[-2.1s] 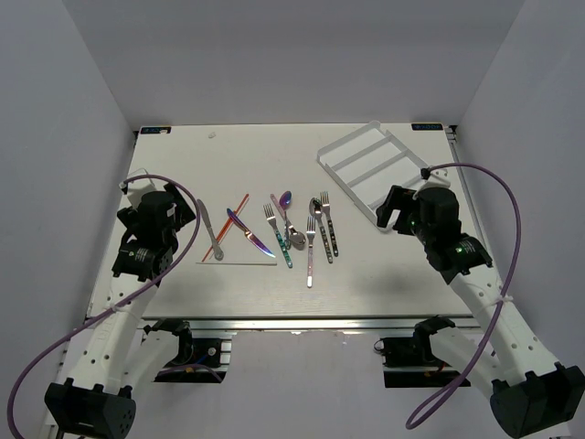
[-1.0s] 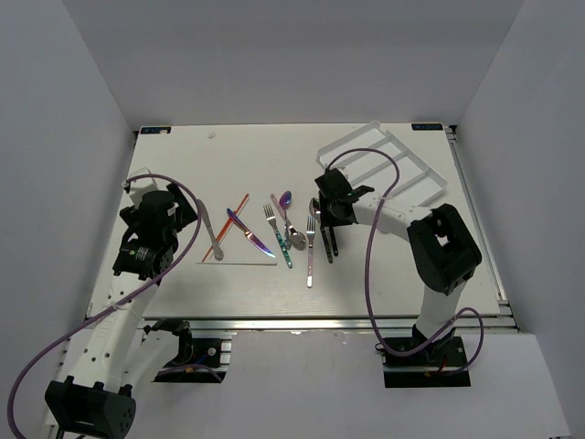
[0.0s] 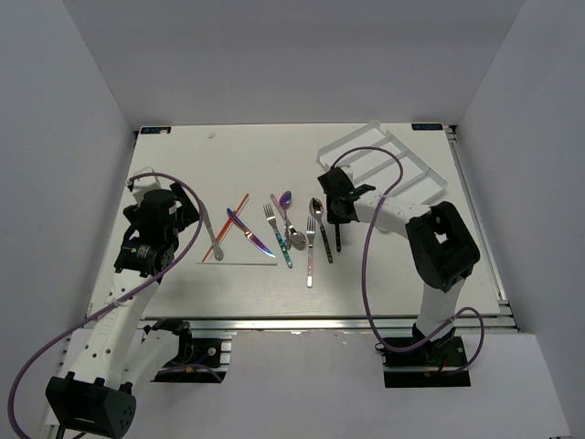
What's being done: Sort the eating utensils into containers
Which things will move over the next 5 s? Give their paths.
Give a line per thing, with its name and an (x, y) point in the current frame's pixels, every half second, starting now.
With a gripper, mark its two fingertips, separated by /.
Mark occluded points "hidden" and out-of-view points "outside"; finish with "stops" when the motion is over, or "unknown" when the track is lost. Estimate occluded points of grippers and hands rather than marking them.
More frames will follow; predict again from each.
black-handled fork: (336, 219) (394, 186) (412, 190) (411, 194) stops
pink-handled fork: (311, 251) (311, 251) (311, 251) (311, 251) (311, 251) (311, 251) (311, 250) (312, 246) (334, 210) (387, 198) (416, 201)
robot's right gripper: (336, 219)/(337, 219) (392, 180)/(393, 180) (412, 193)/(414, 194) (398, 180)/(414, 193) (303, 221)/(318, 221) (313, 244)/(322, 244) (310, 254)/(318, 254) (312, 255)/(313, 255) (329, 216)/(330, 216) (412, 193)/(413, 194) (401, 185)/(415, 198)

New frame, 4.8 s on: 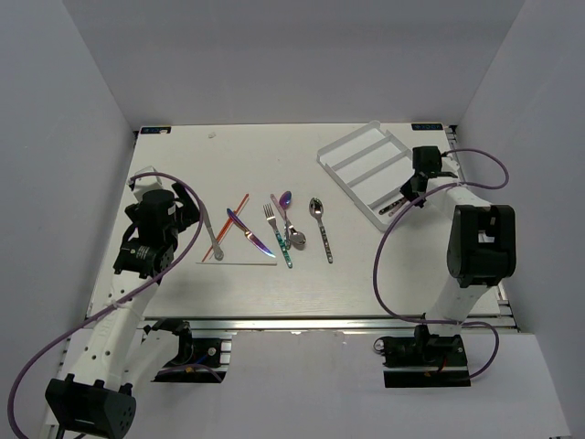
green-handled fork: (278, 235) (278, 235) (278, 235) (278, 235) (278, 235) (278, 235) (278, 233) (284, 226) (297, 218) (311, 211) (349, 205)
robot's left gripper: (160, 219)/(190, 204) (167, 217)/(196, 202) (244, 224)/(269, 214) (262, 223)/(279, 216) (268, 228)/(279, 223) (274, 228)/(276, 228) (271, 228)/(273, 227) (272, 222)/(274, 221) (287, 213)/(289, 212) (276, 212)/(303, 201) (214, 196)/(246, 182)
robot's right gripper: (408, 196)/(410, 199) (389, 173)/(405, 185) (355, 192)/(374, 198) (358, 208)/(377, 212) (356, 209)/(376, 213) (356, 210)/(376, 213) (348, 211)/(366, 214) (305, 231)/(317, 228) (290, 236)/(299, 235) (296, 227)/(296, 227) (390, 198)/(390, 199)

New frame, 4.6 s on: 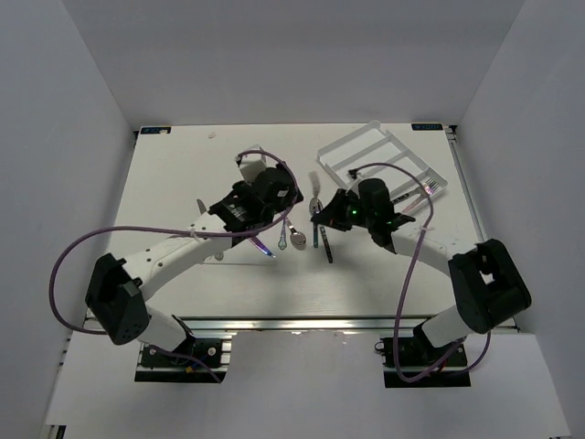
green-handled fork: (315, 209) (362, 203) (409, 198) stops
black-handled spoon: (321, 227) (321, 227) (321, 227) (321, 227) (321, 227) (330, 217) (382, 167) (393, 177) (393, 183) stops
robot's left gripper: (265, 199)/(294, 187) (213, 204)/(246, 191) (223, 218)/(256, 211) (188, 216)/(219, 204) (164, 227)/(197, 216) (166, 226)/(199, 217) (168, 227)/(200, 218) (175, 225)/(207, 218) (163, 225)/(195, 214) stops
robot's right gripper: (314, 218)/(314, 218) (401, 202)/(401, 203) (402, 191)/(412, 204) (332, 178)/(356, 183) (319, 230)/(332, 228) (323, 232)/(323, 232) (384, 167)/(385, 168) (386, 175)/(393, 185) (324, 169)/(339, 175) (280, 208)/(290, 208) (285, 207)/(292, 207)

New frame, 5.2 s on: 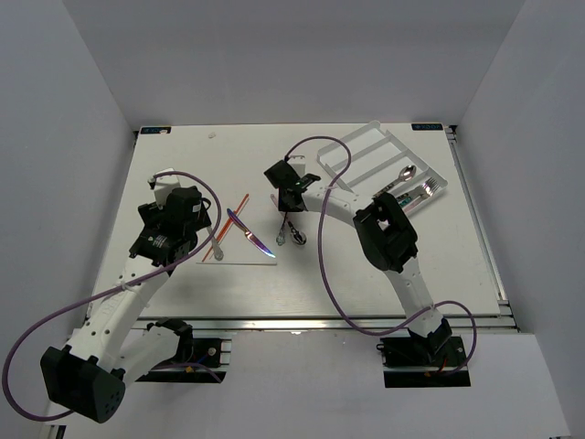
iridescent purple spoon: (286, 214) (292, 215) (339, 179) (388, 168) (386, 180) stops
pink-handled spoon: (289, 225) (292, 224) (292, 224) (292, 224) (292, 224) (292, 224) (292, 224) (304, 211) (317, 198) (395, 163) (391, 176)
robot's left gripper: (163, 224)/(195, 212) (164, 224)/(196, 213) (164, 224)/(196, 213) (164, 224)/(196, 213) (165, 225)/(197, 214) (184, 225)/(214, 214) (203, 227)/(230, 213) (185, 220)/(216, 211) (179, 227)/(211, 219) stops
robot's right gripper: (287, 207)/(293, 207) (293, 206)/(293, 206) (343, 165)/(343, 165) (392, 164)/(392, 164) (388, 162)/(401, 173) (337, 155)/(352, 158) (304, 214)/(320, 210) (281, 221)/(292, 215) (289, 215)/(289, 215) (401, 155)/(401, 156) (393, 163)/(400, 173)

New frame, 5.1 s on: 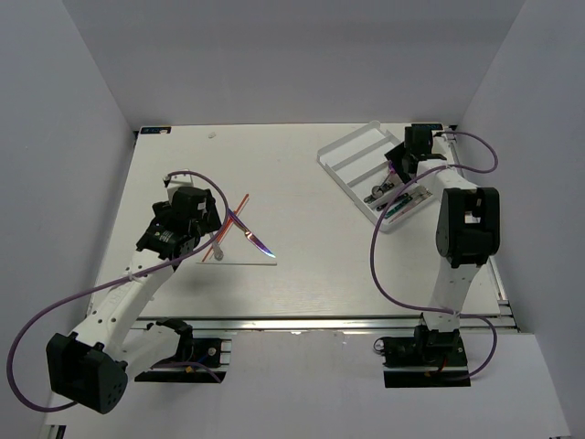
iridescent knife: (250, 234) (250, 234) (250, 234) (249, 233) (264, 212) (295, 171) (378, 150) (372, 159) (369, 166) stops
robot's left gripper: (179, 225)/(210, 217) (144, 229)/(174, 211) (141, 227)/(171, 209) (145, 226)/(175, 208) (146, 226)/(176, 208) (146, 226)/(176, 208) (147, 225)/(178, 207) (150, 225)/(180, 208) (146, 225)/(176, 208) (153, 227)/(180, 208) (194, 229)/(216, 215)
robot's right gripper: (390, 159)/(401, 174) (257, 191)/(275, 185) (242, 232)/(254, 221) (236, 231)/(243, 223) (239, 228)/(241, 226) (277, 166)/(280, 166) (393, 141)/(395, 143) (382, 145)/(389, 154) (340, 124)/(359, 135) (247, 223)/(270, 216) (303, 208)/(330, 204)

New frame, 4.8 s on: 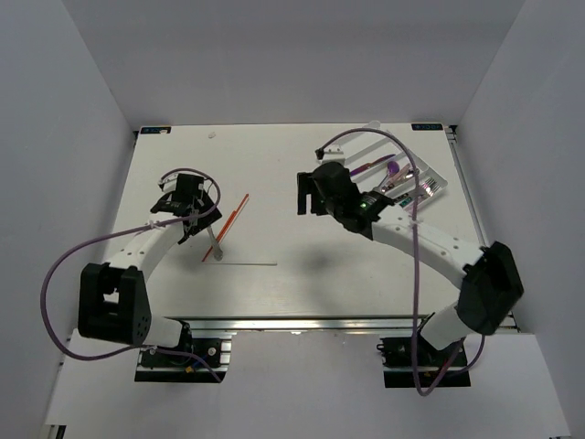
silver knife: (210, 230) (210, 230) (210, 230) (209, 224) (207, 217) (224, 211) (238, 205) (245, 199) (334, 154) (371, 144) (368, 156)
robot's left gripper: (188, 234)/(212, 218) (198, 233)/(215, 223) (204, 236)/(215, 231) (209, 234)/(211, 233) (207, 224)/(209, 223) (227, 215)/(229, 214) (240, 210)/(243, 209) (225, 211)/(250, 199) (161, 209)/(193, 196) (169, 225)/(200, 215) (169, 225)/(200, 214)
robot's right gripper: (299, 201)/(325, 198) (305, 224)/(330, 219) (303, 227)/(327, 221) (302, 228)/(325, 222) (289, 236)/(309, 229) (253, 230)/(266, 226) (233, 226)/(244, 223) (242, 223)/(242, 223) (342, 172)/(342, 172) (359, 155)/(359, 155) (357, 161)/(357, 161)

